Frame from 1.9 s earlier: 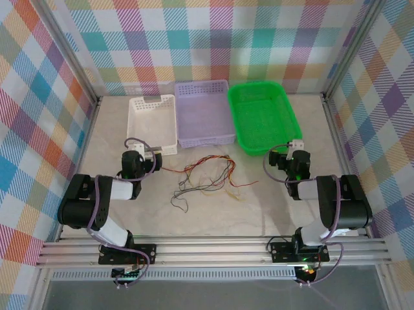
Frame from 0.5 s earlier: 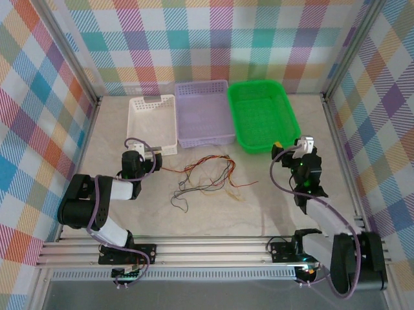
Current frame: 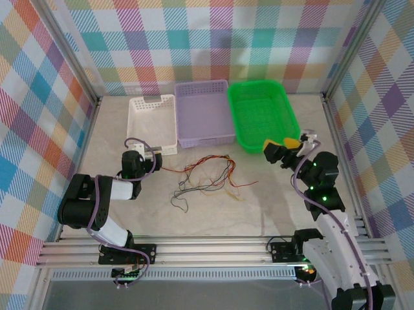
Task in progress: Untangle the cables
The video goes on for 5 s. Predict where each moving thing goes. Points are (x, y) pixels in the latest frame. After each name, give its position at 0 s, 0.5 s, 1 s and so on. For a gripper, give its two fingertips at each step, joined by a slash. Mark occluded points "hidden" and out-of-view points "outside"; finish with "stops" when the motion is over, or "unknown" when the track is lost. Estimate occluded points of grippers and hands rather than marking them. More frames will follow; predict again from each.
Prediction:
robot's left gripper: (135, 155)/(156, 154) (129, 145)/(151, 143) (112, 140)/(134, 130) (116, 157)/(135, 142) (123, 159)/(140, 146) (132, 159)/(149, 148) (143, 160)/(159, 151) (167, 160)/(182, 154) (190, 166)/(204, 165) (193, 165)/(201, 166) (195, 169)/(196, 169)
robot's right gripper: (266, 141)/(283, 140) (228, 163)/(247, 157) (219, 171)/(236, 161) (219, 165)/(234, 154) (219, 161)/(225, 155) (219, 161)/(221, 160) (216, 160)/(217, 158) (210, 160)/(211, 158) (207, 158)/(208, 157) stops

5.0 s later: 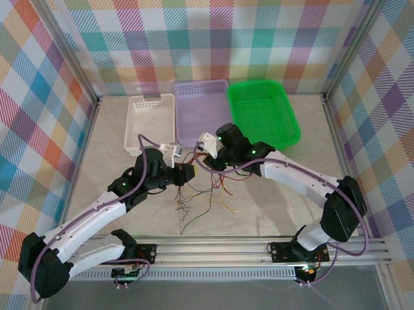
black cable: (199, 183) (201, 184) (202, 184) (203, 185) (203, 185) (203, 183) (205, 181) (207, 182) stops
robot's left gripper: (195, 169)/(196, 169) (193, 170)/(194, 169) (203, 175)/(204, 175) (203, 173)/(204, 173) (206, 176)/(207, 176) (206, 177)/(207, 177) (197, 175)/(206, 179) (197, 177)/(205, 180) (197, 177)/(204, 179) (192, 173)/(201, 176) (188, 182)/(198, 185)
robot's right gripper: (206, 159)/(207, 157) (212, 151)/(220, 143) (207, 156)/(213, 154) (207, 166)/(213, 168) (203, 158)/(207, 161) (202, 159)/(202, 159) (205, 160)/(205, 160) (205, 163)/(205, 163) (203, 167)/(203, 166) (203, 171)/(203, 171) (203, 171)/(204, 171)

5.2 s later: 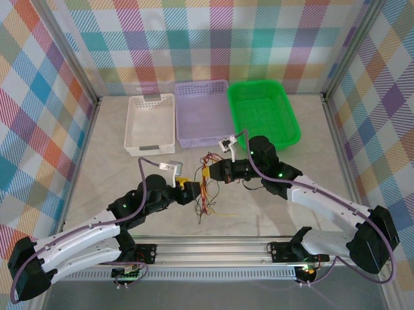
black cable: (204, 185) (197, 176) (190, 168) (171, 160) (144, 154) (156, 136) (151, 109) (149, 98) (148, 92) (149, 101) (151, 115)
black cable: (208, 185) (223, 182) (237, 178) (242, 180) (241, 186) (241, 186) (240, 186) (240, 186) (240, 186) (239, 188) (239, 191)
bundle of red, yellow and black cables: (208, 182) (223, 179) (238, 175) (246, 176) (248, 181) (247, 181) (247, 182) (246, 182) (246, 183) (245, 185) (243, 187)
robot's left gripper: (190, 180)/(200, 183) (197, 180)/(197, 180) (174, 171)/(174, 171) (155, 161)/(155, 161) (136, 150)/(136, 150) (142, 130)/(142, 130) (144, 102)/(144, 102) (141, 83)/(141, 83) (138, 77)/(138, 77) (134, 89)/(134, 89) (144, 104)/(144, 104)
robot's right gripper: (203, 172)/(203, 172) (206, 173)/(207, 173) (243, 159)/(244, 159) (258, 163)/(259, 163) (265, 169)/(265, 169) (263, 168)/(263, 168) (261, 169)/(262, 169) (261, 170)/(261, 170) (260, 170)/(261, 170) (259, 170)/(259, 171) (256, 174)/(256, 174)

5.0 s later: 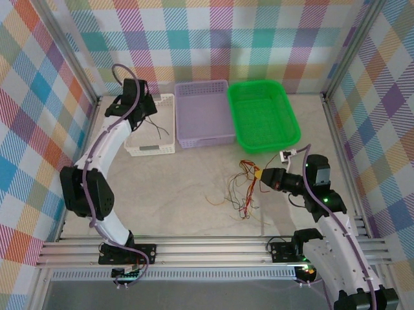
black cable: (151, 115) (154, 124) (154, 126) (153, 125) stops
black cable: (239, 191) (238, 193) (237, 195) (236, 197) (234, 199) (233, 197) (229, 194) (222, 192) (220, 192) stops
bundle of red, yellow and black cables: (243, 187) (242, 190) (242, 193) (240, 195) (239, 196) (237, 194) (234, 188) (230, 183) (228, 183) stops
robot's left gripper: (144, 105)/(144, 105) (151, 122)/(151, 122) (154, 127)/(154, 127) (148, 124)/(148, 124) (143, 123)/(143, 123) (138, 125)/(152, 119) (139, 117)/(155, 105) (187, 161)/(202, 157) (208, 169)/(218, 170) (212, 177)/(218, 178) (213, 177)/(217, 178)
robot's right gripper: (256, 174)/(256, 174) (254, 178)/(254, 178) (252, 180)/(253, 180) (251, 182)/(251, 182) (248, 183)/(248, 183) (243, 181)/(244, 181) (239, 169)/(240, 169) (236, 162)/(236, 162) (233, 164)/(233, 164) stops

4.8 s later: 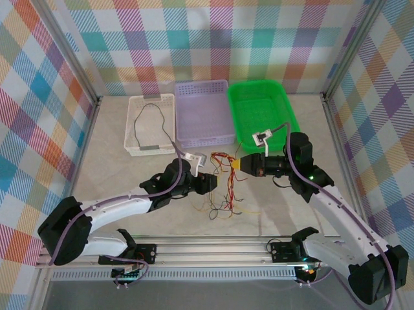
black cable: (219, 192) (219, 192) (219, 192) (218, 193) (217, 195) (217, 195) (217, 195) (216, 193) (208, 188) (197, 180) (183, 170)
robot's left gripper: (211, 177)/(218, 179) (215, 177)/(216, 178) (215, 174)/(215, 174) (210, 175)/(220, 179) (213, 175)/(219, 178) (212, 175)/(218, 178) (212, 179)/(215, 181) (213, 180)/(213, 180) (197, 180)/(197, 180) (176, 169)/(176, 169) (158, 149)/(158, 149)
robot's right gripper: (233, 164)/(233, 164) (232, 166)/(232, 166) (233, 167)/(233, 167) (232, 169)/(232, 169) (230, 171)/(230, 171) (230, 171)/(230, 171) (230, 171)/(230, 171) (231, 170)/(231, 170) (242, 165)/(242, 165) (248, 170)/(249, 171) (252, 176)/(252, 177)

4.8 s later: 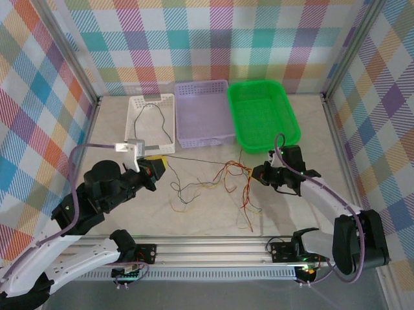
black cable: (192, 174) (168, 164) (159, 158) (172, 154) (186, 151) (185, 147) (177, 144) (168, 141) (154, 136) (128, 131) (155, 113)
robot's left gripper: (166, 158)/(166, 158) (136, 133)/(136, 133) (143, 121)/(143, 121) (170, 114)/(170, 114) (175, 111)/(175, 111) (178, 113)/(178, 113) (160, 105)/(160, 105) (154, 103)/(154, 103) (129, 97)/(129, 97) (117, 85)/(117, 85) (137, 68)/(137, 68)
robot's right gripper: (251, 174)/(251, 174) (254, 179)/(254, 179) (250, 168)/(256, 171) (226, 172)/(234, 166) (205, 178)/(214, 169) (187, 176)/(197, 166) (190, 175)/(199, 166) (187, 174)/(192, 168) (201, 175)/(201, 175) (206, 181)/(206, 180) (208, 169)/(208, 169)

